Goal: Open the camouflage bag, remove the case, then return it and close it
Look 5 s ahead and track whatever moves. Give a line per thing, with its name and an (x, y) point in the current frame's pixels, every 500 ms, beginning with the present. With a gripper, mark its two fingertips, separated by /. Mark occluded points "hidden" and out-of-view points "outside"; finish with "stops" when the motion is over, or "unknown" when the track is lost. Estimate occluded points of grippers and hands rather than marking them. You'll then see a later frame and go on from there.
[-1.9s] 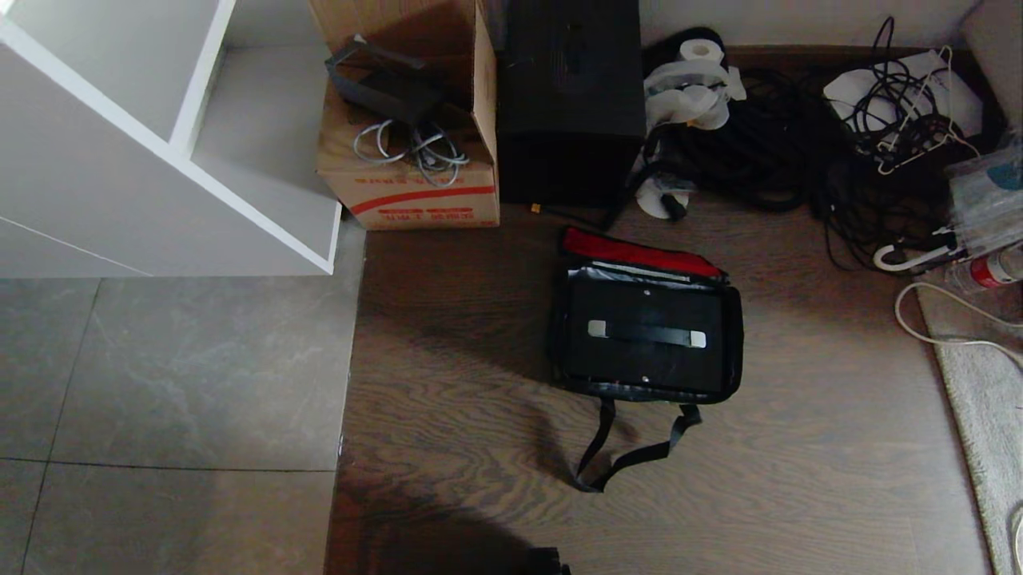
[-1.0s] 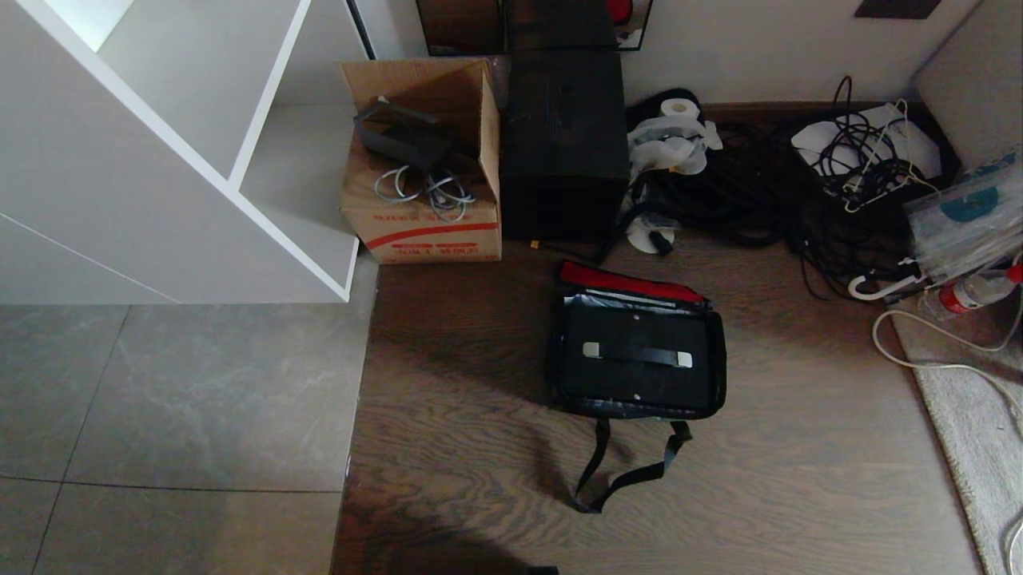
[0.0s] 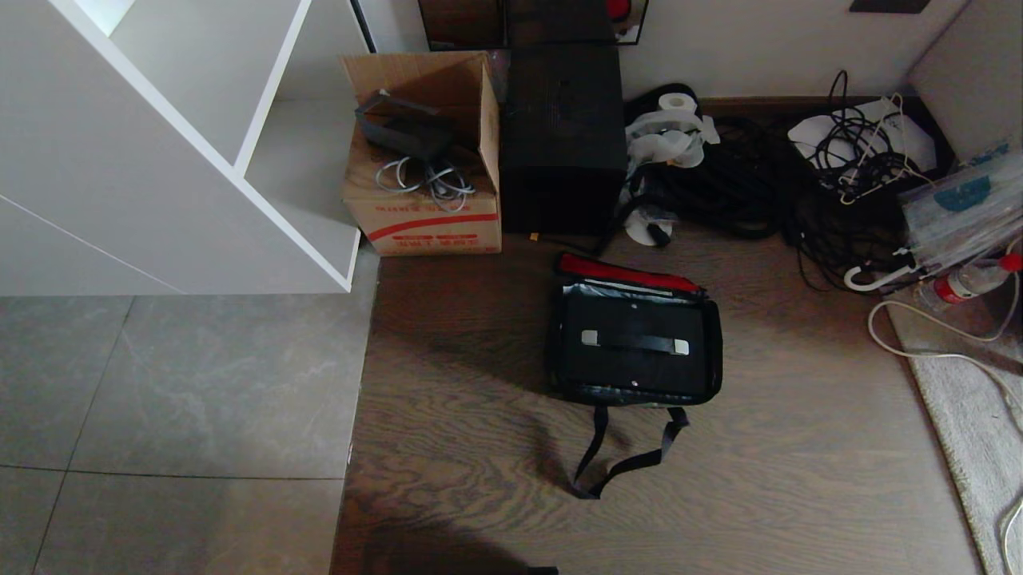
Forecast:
camouflage bag with red lid: (633, 335) (629, 354) (625, 373) (623, 381) stops
black case with handle: (633, 343) (629, 360) (625, 377) (623, 384) stops
robot's right gripper: outside outside outside outside outside outside (813, 367)/(814, 367) (689, 363)/(691, 363) (644, 382)/(677, 377) (652, 372)/(689, 343) (627, 370)/(645, 325)

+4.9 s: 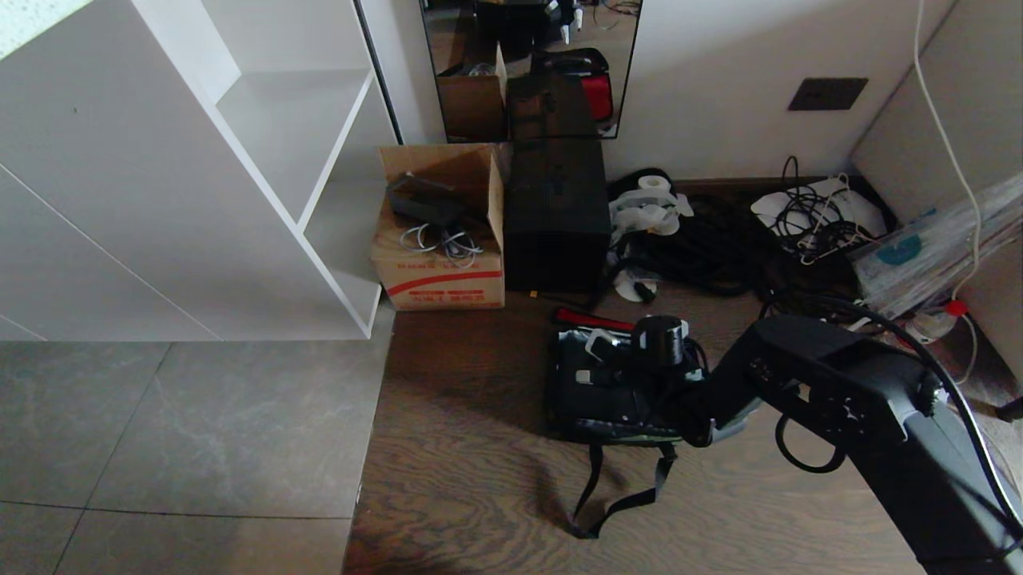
camouflage bag with red lid: (623, 382) (623, 382) (623, 382) (623, 382) (623, 382) (623, 382) (625, 379) (630, 360) (632, 346) stops
black case with handle: (623, 385) (623, 385) (623, 385) (623, 385) (623, 385) (623, 385) (625, 381) (630, 365) (632, 353) stops
robot's right gripper: (628, 365)/(648, 322) (621, 388)/(635, 342) (624, 397)/(638, 350) (625, 393)/(639, 346) (631, 386)/(651, 336) (634, 381)/(655, 330) (634, 381)/(654, 330) (636, 382)/(656, 331) (636, 377)/(656, 326) (635, 368)/(656, 317) (629, 351)/(648, 302)

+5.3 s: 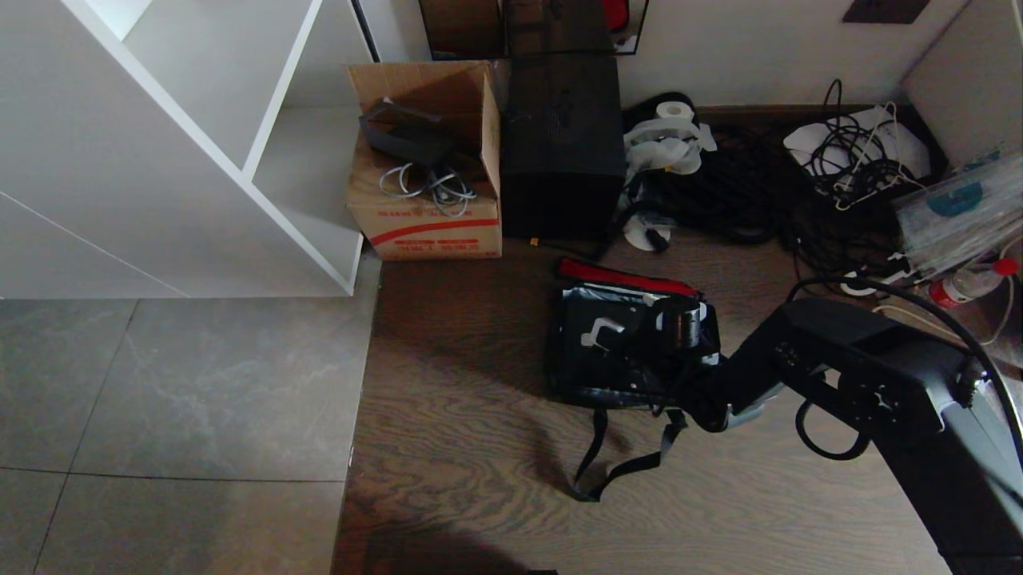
robot's right gripper: (636, 350)/(653, 301) (649, 331)/(673, 284) (647, 330)/(676, 286) (644, 327)/(657, 307) (640, 325)/(643, 319) (624, 352)/(628, 347) (621, 360)/(630, 345) (624, 348)/(644, 318) (626, 329)/(653, 293) (631, 330)/(652, 301) (639, 320)/(642, 316)

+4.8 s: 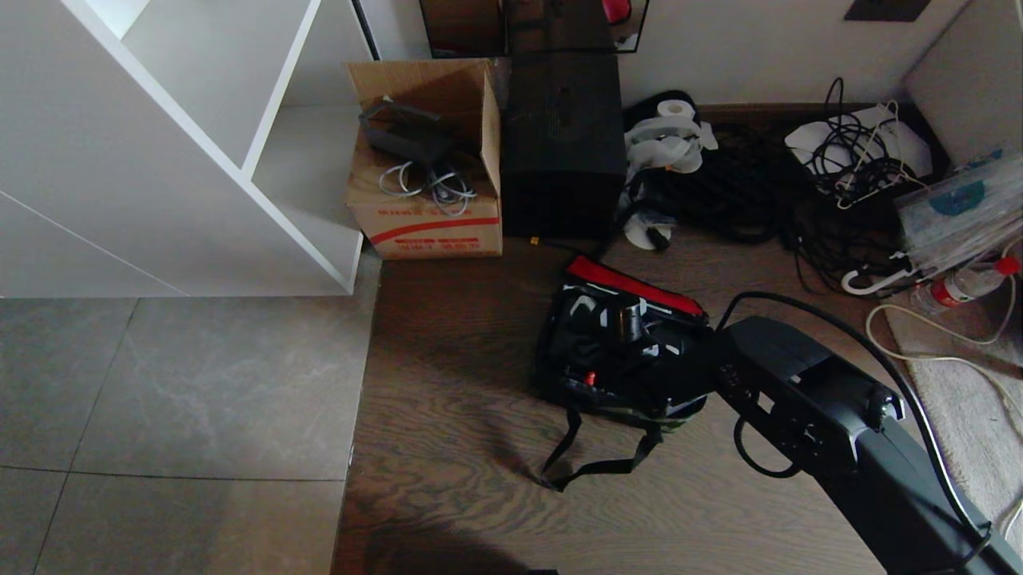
camouflage bag with red lid: (622, 347) (626, 338) (628, 327) (632, 325) (633, 318) (633, 315) (633, 315) (633, 315) (633, 315) (629, 318) (606, 337)
black case with handle: (623, 347) (627, 336) (629, 323) (635, 318) (642, 306) (656, 289) (692, 273) (760, 269) (802, 283) (799, 301) (753, 323)
robot's right gripper: (635, 324)/(646, 309) (641, 320)/(643, 316) (643, 286)/(646, 281) (647, 274)/(651, 270) (651, 255)/(655, 250) (665, 235)/(669, 230) (715, 216)/(720, 210) (800, 212)/(805, 206) (858, 224)/(864, 219) (851, 258)/(857, 254) (781, 278)/(786, 273)

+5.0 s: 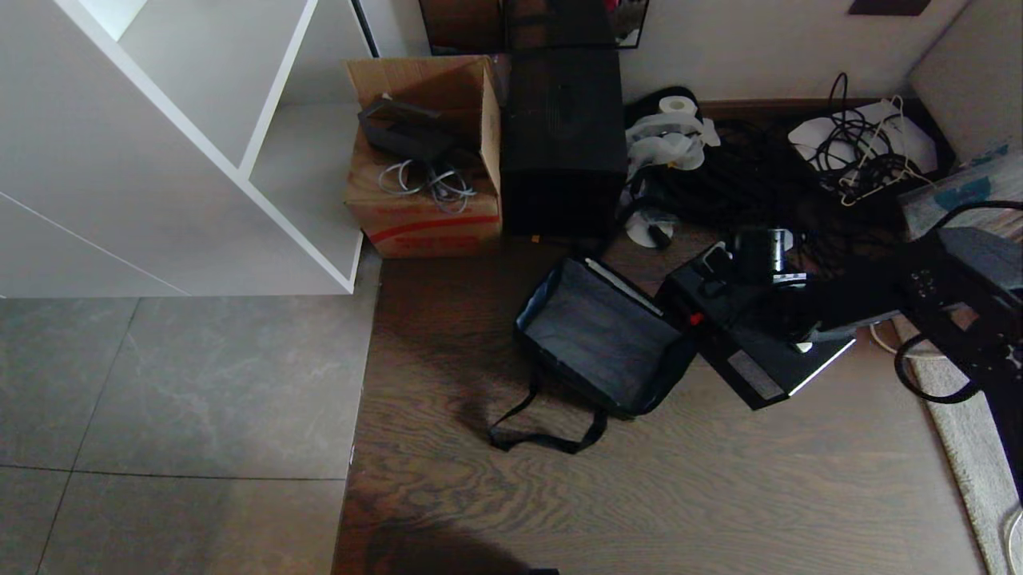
camouflage bag with red lid: (606, 337) (574, 353) stops
black case with handle: (753, 323) (707, 328) (775, 315) (731, 342) stops
robot's right gripper: (781, 278)/(786, 273) (750, 287)/(754, 283) (795, 280)/(800, 276) (797, 292)/(798, 291) (789, 301)/(790, 301) (765, 321)/(766, 320) (782, 340)/(783, 340) (844, 368)/(845, 367) (983, 435)/(985, 434) (1008, 572)/(1011, 571) outside

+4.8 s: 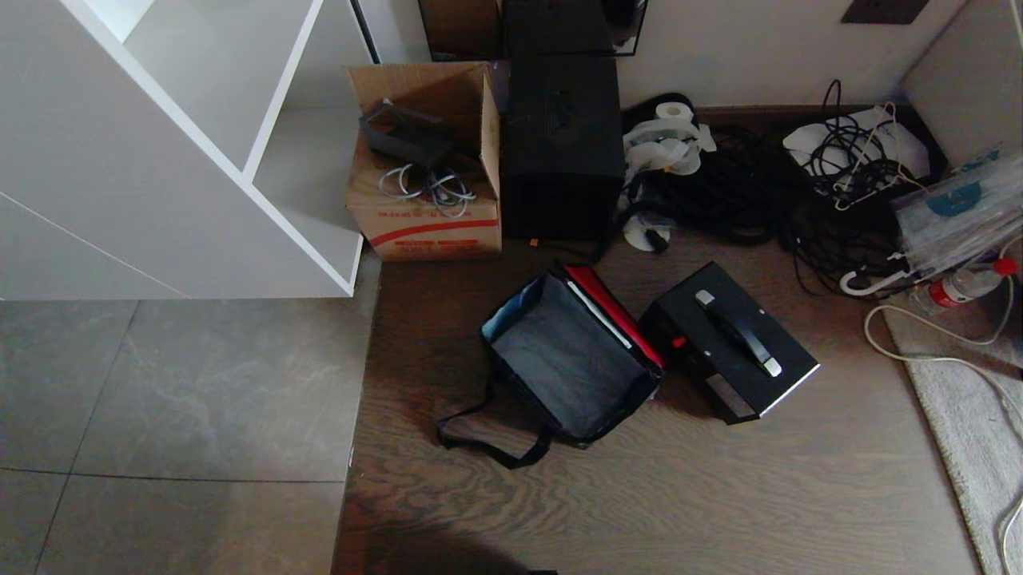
robot's right gripper: outside outside outside outside outside outside (791, 299)/(792, 300) (726, 307)/(742, 315) (713, 330)/(756, 329) (724, 338)/(772, 307) (723, 328)/(767, 290)

